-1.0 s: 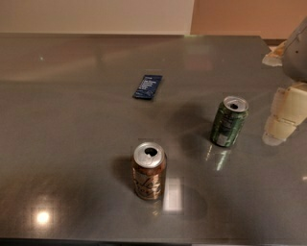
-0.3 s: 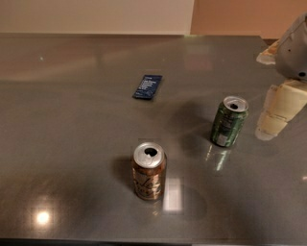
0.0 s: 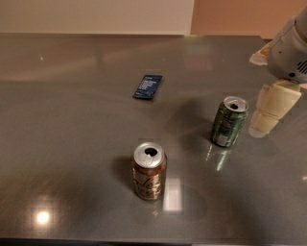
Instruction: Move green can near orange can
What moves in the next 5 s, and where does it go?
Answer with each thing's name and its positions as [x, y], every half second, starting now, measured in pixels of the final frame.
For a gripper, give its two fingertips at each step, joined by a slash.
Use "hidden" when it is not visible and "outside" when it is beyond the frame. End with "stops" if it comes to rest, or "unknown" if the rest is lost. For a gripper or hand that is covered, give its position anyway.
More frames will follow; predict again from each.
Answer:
green soda can: [229, 122] [229, 122] [229, 122] [229, 122] [229, 122] [225, 120] [217, 120] [199, 129] [185, 142] [181, 145] [178, 148]
robot gripper: [254, 134]/[252, 60] [245, 135]/[242, 67] [241, 137]/[236, 73] [237, 138]/[230, 80] [230, 131]/[224, 99] [226, 129]/[221, 101] [218, 128]/[211, 100] [201, 138]/[191, 107] [189, 152]/[173, 121] [185, 157]/[169, 125] [183, 160]/[166, 127]

